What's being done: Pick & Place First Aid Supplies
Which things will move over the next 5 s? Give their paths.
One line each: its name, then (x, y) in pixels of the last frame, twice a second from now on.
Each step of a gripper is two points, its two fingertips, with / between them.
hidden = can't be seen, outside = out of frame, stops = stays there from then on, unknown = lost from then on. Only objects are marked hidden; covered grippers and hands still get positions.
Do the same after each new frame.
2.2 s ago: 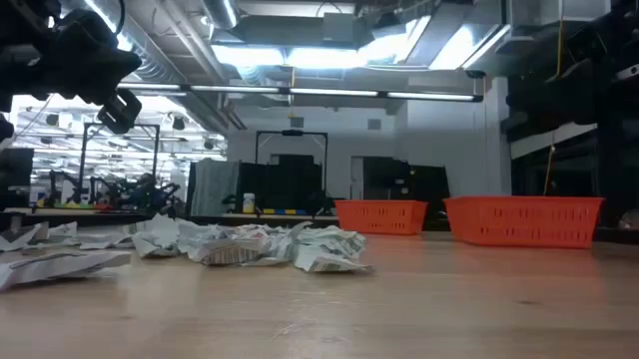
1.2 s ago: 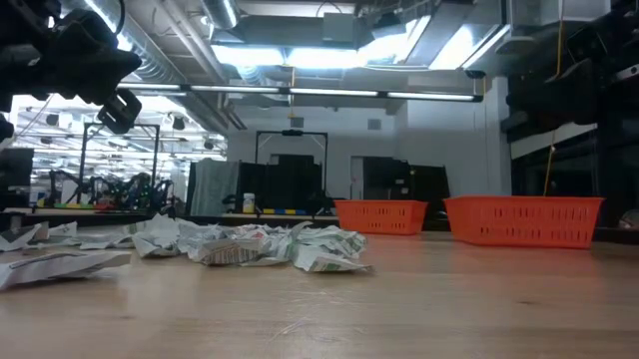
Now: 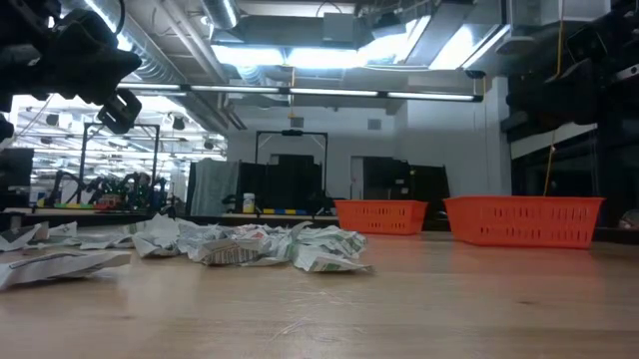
crumpled green-printed paper packet: (330, 240) (330, 240) (330, 240) (330, 240) (330, 240) (330, 240) (330, 240) (329, 240) (327, 241) (324, 241) (320, 228)
long crumpled newspaper scrap: (330, 257) (330, 257) (330, 257) (330, 257) (330, 257) (330, 257) (330, 257) (331, 258) (333, 258) (334, 259) (350, 250)
robot's right gripper: (510, 112)/(508, 113) (505, 97)/(503, 99) (474, 93)/(474, 94) (399, 119)/(400, 119) (334, 114)/(335, 114) (296, 128)/(297, 128) (316, 138)/(316, 138) (345, 187)/(345, 194) (343, 249)/(347, 248) (338, 245)/(340, 247) (339, 239)/(339, 239)

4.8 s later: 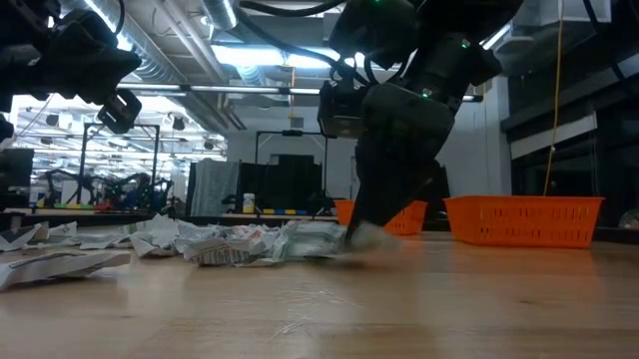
crumpled green-printed paper packet: (318, 239) (321, 210) (318, 161) (336, 128) (364, 133) (380, 162) (379, 176) hidden hidden hidden hidden
long crumpled newspaper scrap: (352, 245) (347, 258) stops
robot's right gripper: (339, 246)/(339, 246) (349, 206)/(349, 206) (338, 156)/(338, 156) (350, 121)/(350, 121) (379, 137)/(379, 137) (395, 170)/(395, 170) (388, 186)/(388, 187) (384, 184)/(390, 189) (370, 167)/(376, 168) (346, 154)/(351, 155) (332, 171)/(333, 176)

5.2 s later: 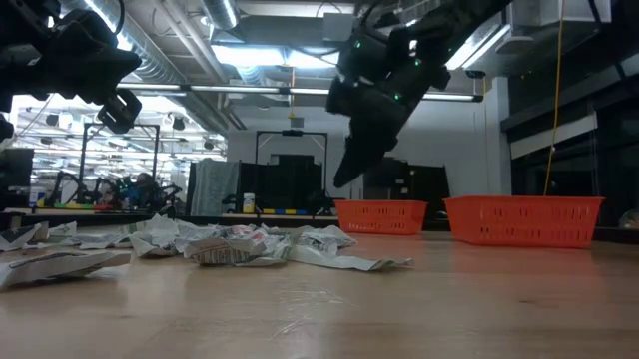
flat white packet: (330, 235) (330, 235) (330, 235) (330, 236) (327, 236) (331, 214) (329, 165) (352, 165) (378, 177) hidden hidden
robot's right gripper: (332, 186)/(331, 191) (330, 222)/(327, 225) (332, 228)/(329, 231) (332, 230)/(330, 231) (338, 234)/(338, 234) (338, 199)/(338, 199) (344, 138)/(344, 139) (359, 142)/(359, 142) (384, 158)/(384, 158) (382, 170)/(384, 172) (378, 163)/(389, 172)

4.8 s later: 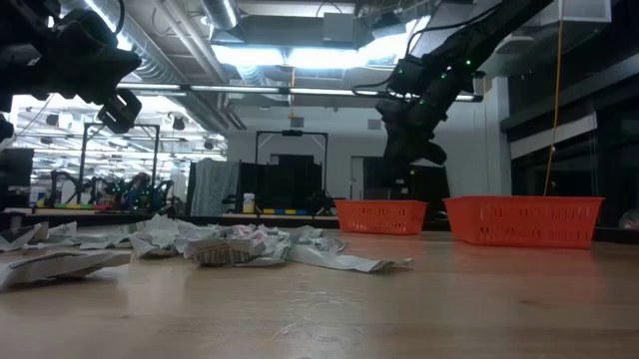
small red-and-white packet: hidden hidden hidden hidden hidden hidden hidden (300, 233) (297, 220) (331, 181) (410, 145)
robot's right gripper: (380, 169)/(388, 175) (370, 152)/(382, 163) (343, 128)/(350, 138) (324, 136)/(325, 147) (312, 202)/(321, 212) (310, 216)/(330, 233) (297, 221)/(317, 241) (305, 229)/(314, 239) (307, 225)/(307, 225) (347, 172)/(347, 172) (433, 142)/(433, 142)

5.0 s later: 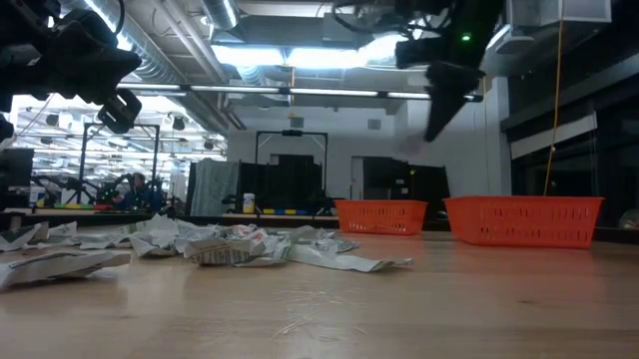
small red-and-white packet: (410, 145) (452, 149) (484, 164) (500, 193) (517, 223) (523, 235) stops
robot's right gripper: (433, 142)/(433, 142) (483, 147)/(483, 147) (507, 163)/(507, 162) (520, 187)/(518, 184) (437, 155)/(444, 156) (350, 131)/(362, 143) (279, 140)/(289, 157) (258, 173)/(261, 186) (251, 199)/(251, 211) (252, 219)/(251, 230) (253, 224)/(252, 229)

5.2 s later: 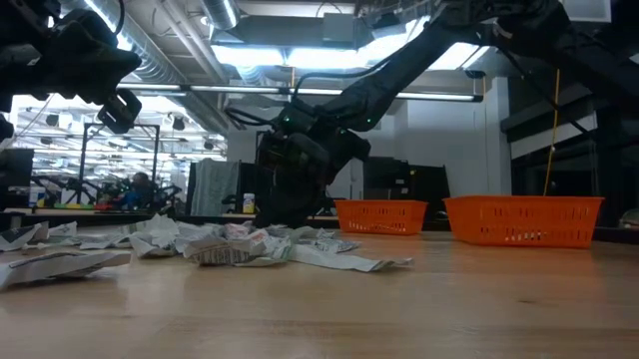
small crumpled newspaper scrap: (239, 232) (236, 220) (262, 222) (282, 228) (286, 233) stops
robot's right gripper: (250, 223)/(250, 226) (233, 187)/(233, 188) (270, 226)/(270, 226) (265, 230)/(266, 232) (265, 223)/(266, 231) (265, 231)/(266, 237) (251, 229)/(251, 230) (239, 219)/(239, 220) (236, 202)/(237, 208) (251, 215)/(250, 219) (243, 232)/(243, 235)

